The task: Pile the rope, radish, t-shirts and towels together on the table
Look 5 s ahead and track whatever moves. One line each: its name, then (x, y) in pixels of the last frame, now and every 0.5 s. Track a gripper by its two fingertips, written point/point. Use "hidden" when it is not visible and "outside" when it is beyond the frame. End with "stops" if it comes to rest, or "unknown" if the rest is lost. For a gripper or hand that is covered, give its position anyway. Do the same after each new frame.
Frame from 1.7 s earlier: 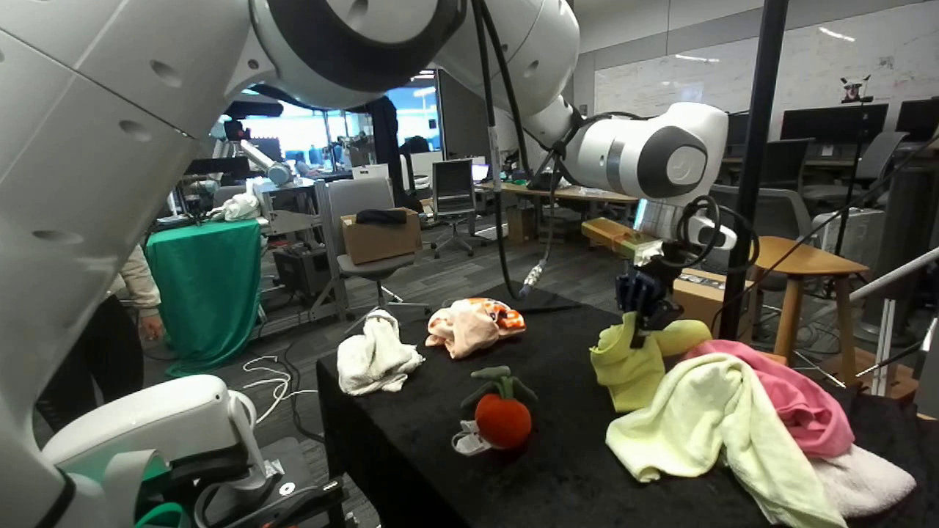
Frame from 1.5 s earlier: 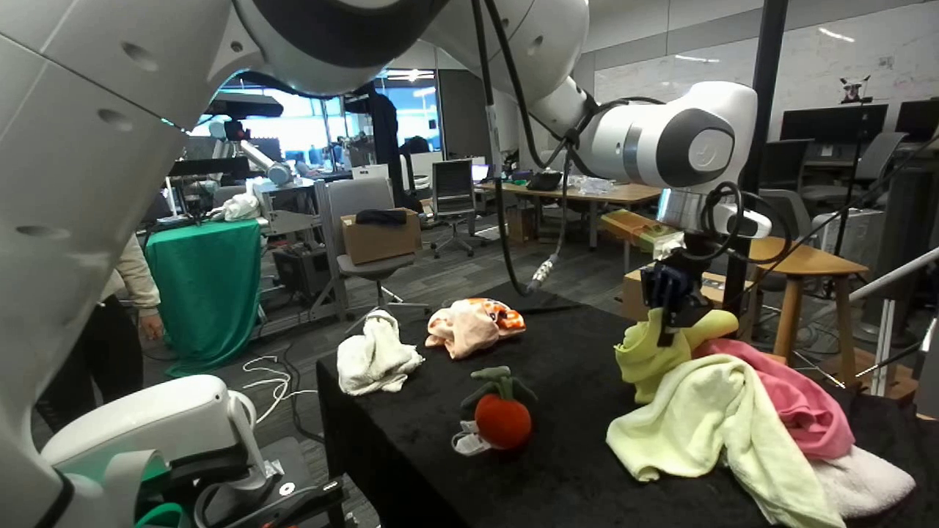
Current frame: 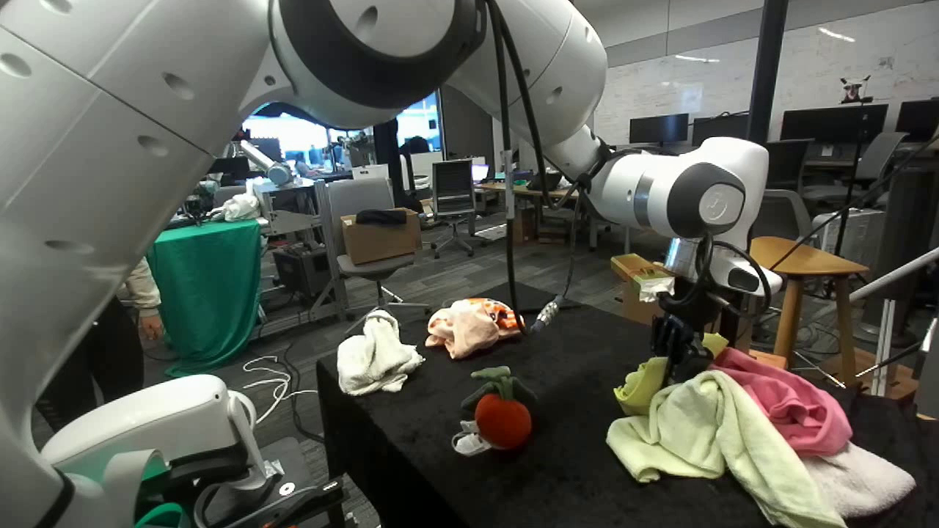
red plush radish: (502, 412) (502, 412) (501, 412) (498, 412) (494, 412) (490, 413) (484, 414) (484, 416) (492, 424) (493, 432) (501, 435)
gripper: (668, 399)/(661, 389) (674, 393)/(649, 366) (656, 384)/(615, 356) (593, 404)/(550, 373) (551, 412)/(512, 381) (519, 406)/(486, 373) (497, 406)/(470, 370) (493, 411)/(468, 374) (510, 429)/(485, 389) (514, 445)/(490, 404) (507, 442)/(496, 423)

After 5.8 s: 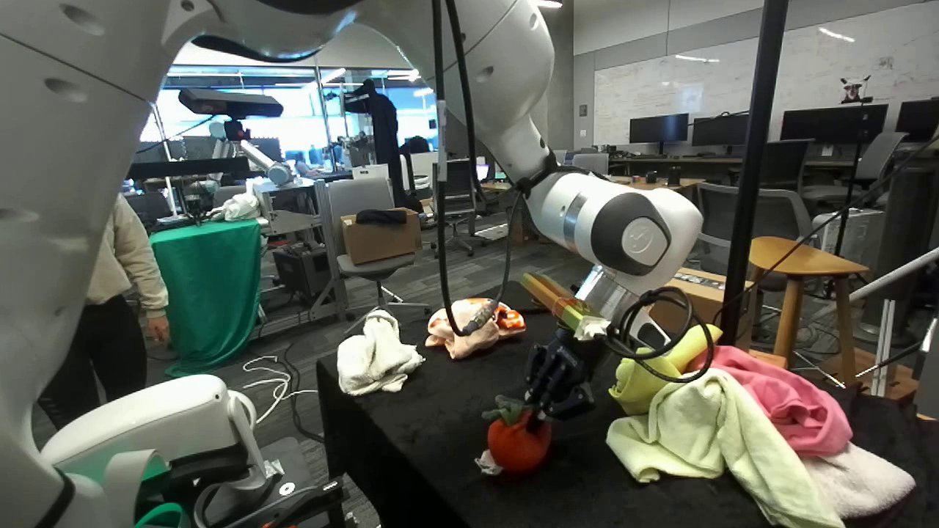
red plush radish: (518, 437) (577, 404) (636, 370) (700, 342) (729, 339) (711, 352) (702, 372) (704, 381) (701, 372) (699, 366) (698, 364)
gripper: (529, 432)/(523, 423) (580, 405)/(573, 397) (643, 361)/(637, 354) (708, 333)/(703, 325) (755, 329)/(752, 321) (712, 347)/(709, 340) (699, 375)/(697, 368) (704, 383)/(701, 375) (708, 377)/(696, 352) (709, 338)/(685, 314) (623, 309)/(598, 297)

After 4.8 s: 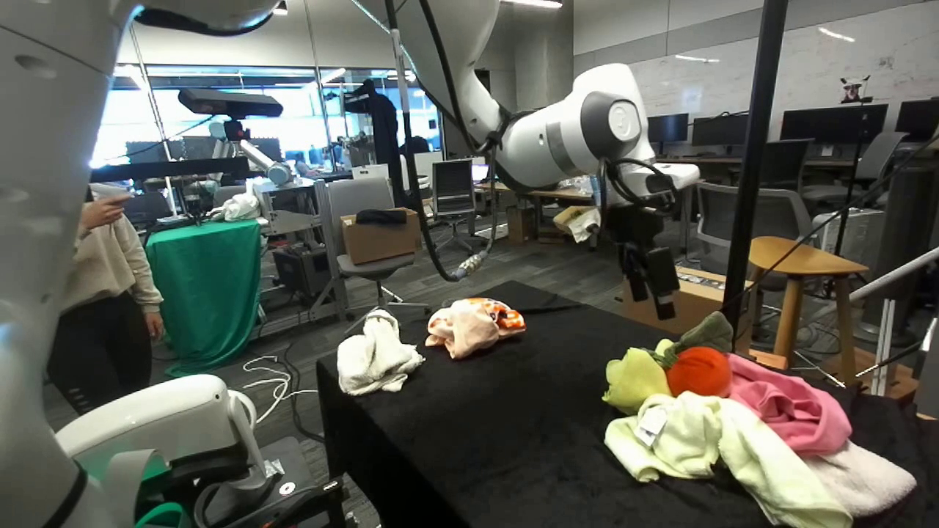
peach and orange t-shirt: (474, 326) (474, 326) (474, 326) (474, 326) (474, 326) (473, 327) (473, 328) (472, 328) (478, 326) (510, 328) (564, 331)
gripper: (670, 317)/(645, 301) (565, 306)/(539, 298) (527, 302)/(497, 293) (506, 310)/(474, 294) (496, 325)/(464, 308) (488, 326)/(456, 310) (481, 329)/(458, 317) (474, 325)/(469, 322) (482, 322)/(478, 320) (537, 323)/(533, 320) (600, 319)/(595, 316)

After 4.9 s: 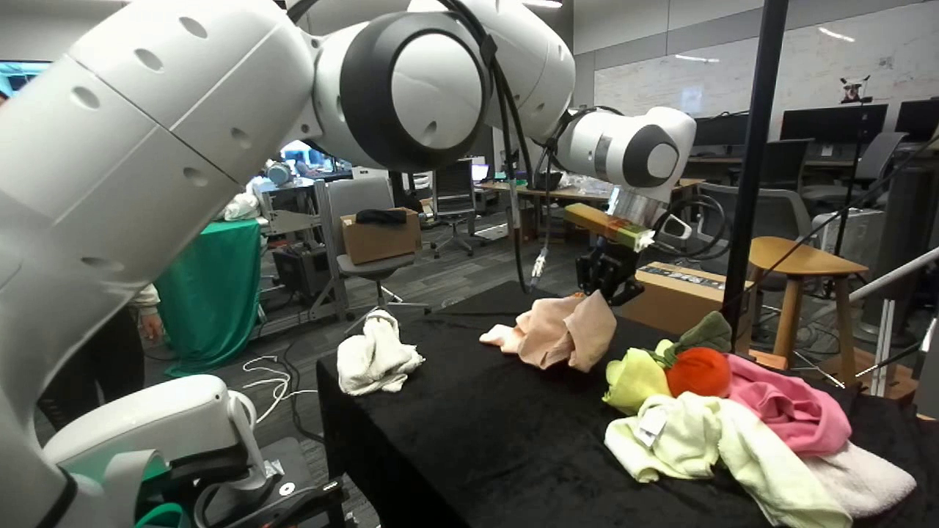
red plush radish: (698, 364) (698, 364) (700, 365) (700, 366) (705, 372) (719, 381) (719, 379) stops
peach and orange t-shirt: (558, 331) (608, 326) (624, 324) (627, 337) (634, 350) (647, 357) (648, 357) (646, 354) stops
gripper: (593, 321)/(588, 318) (638, 303)/(633, 299) (655, 300)/(650, 296) (656, 329)/(651, 324) (680, 369)/(676, 364) (699, 388)/(697, 383) (702, 396)/(693, 376) (705, 386)/(684, 354) (697, 376)/(671, 346) (659, 361)/(630, 335) (609, 353)/(576, 333)

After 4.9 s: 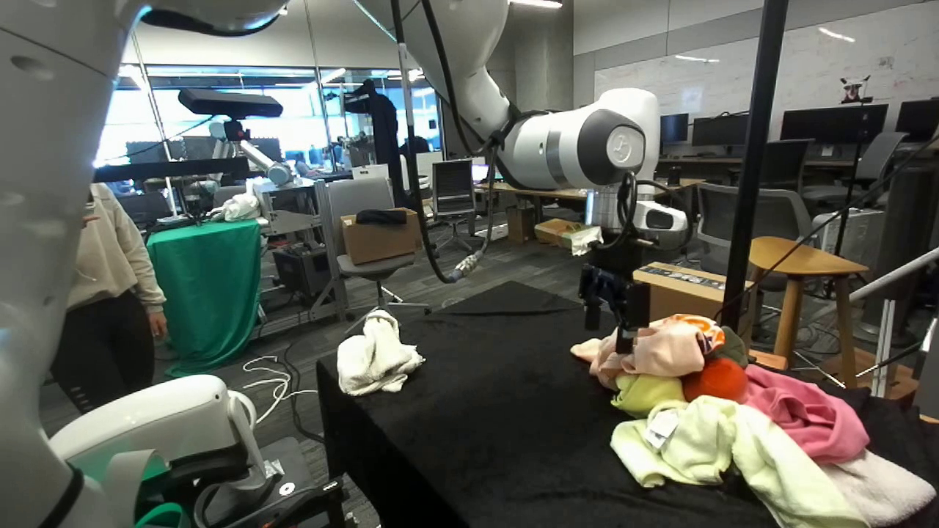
gripper: (625, 353)/(594, 331) (557, 353)/(522, 334) (503, 348)/(464, 328) (484, 340)/(445, 321) (470, 343)/(432, 325) (445, 355)/(411, 334) (428, 348)/(400, 325) (416, 340)/(391, 315) (396, 337)/(371, 314) (383, 341)/(358, 319) (390, 351)/(364, 333)

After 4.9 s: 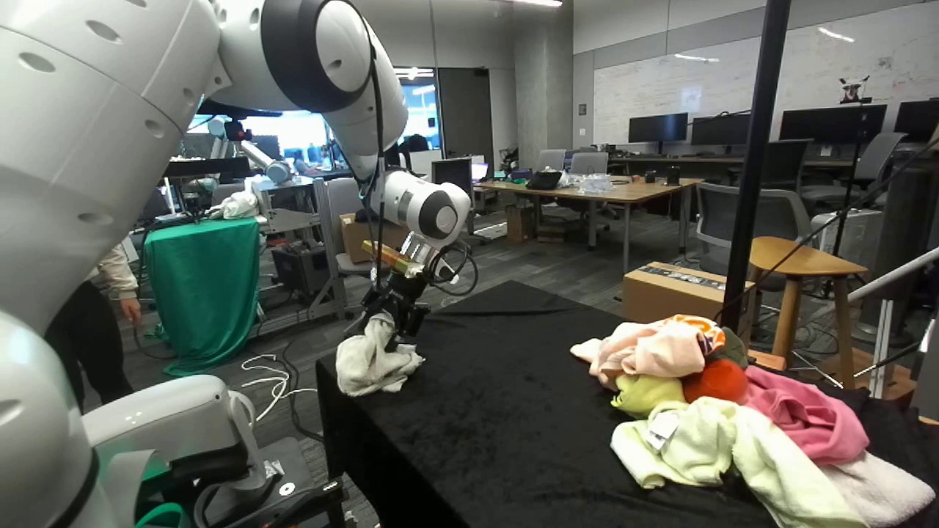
off-white towel: (376, 359) (376, 361) (377, 364) (391, 360) (427, 345) (487, 345) (558, 347) (608, 349) (627, 352) (625, 361) (622, 370)
gripper: (389, 350)/(363, 331) (387, 354)/(370, 343) (387, 354)/(382, 352) (409, 346)/(403, 344) (454, 321)/(448, 320) (516, 301)/(510, 299) (597, 296)/(590, 293) (666, 296)/(660, 293) (711, 337)/(705, 334) (702, 383)/(696, 380) (703, 385)/(691, 378)

